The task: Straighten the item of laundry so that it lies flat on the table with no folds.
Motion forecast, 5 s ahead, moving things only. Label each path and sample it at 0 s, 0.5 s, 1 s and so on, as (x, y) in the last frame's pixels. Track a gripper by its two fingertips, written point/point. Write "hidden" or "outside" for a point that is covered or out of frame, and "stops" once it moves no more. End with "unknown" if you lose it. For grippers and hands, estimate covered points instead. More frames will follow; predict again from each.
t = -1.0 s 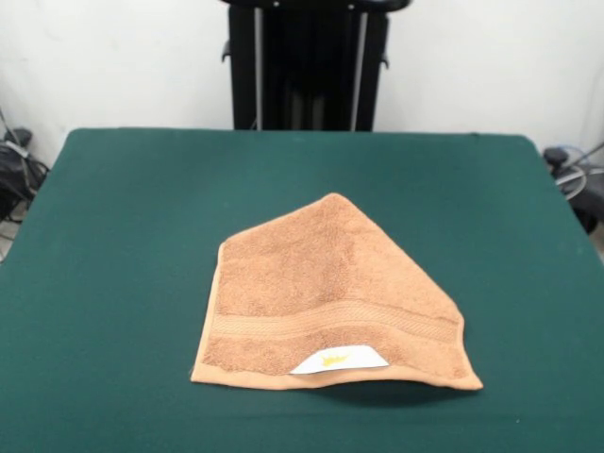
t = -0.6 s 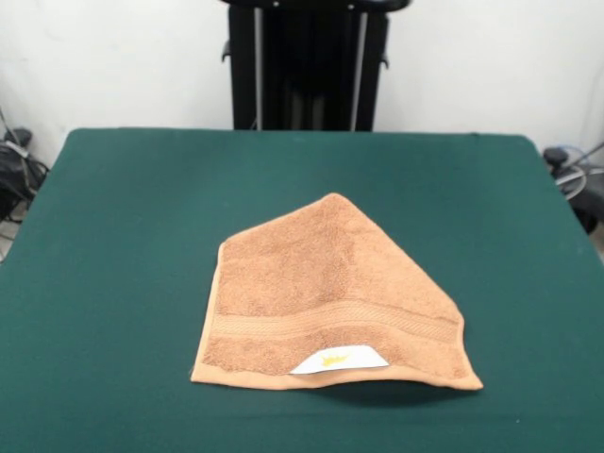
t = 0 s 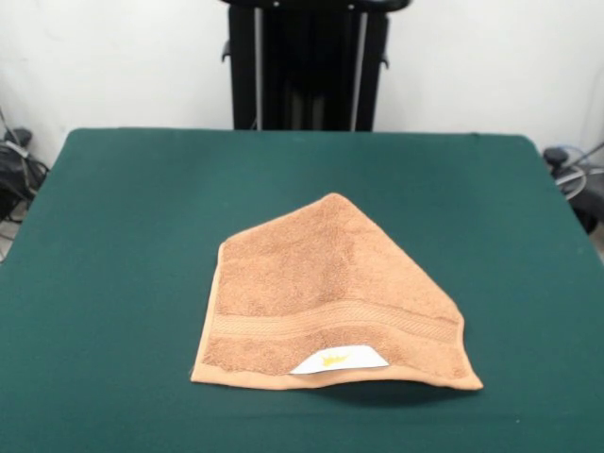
gripper: outside outside outside outside outside outside outside outside/(282, 2) stops

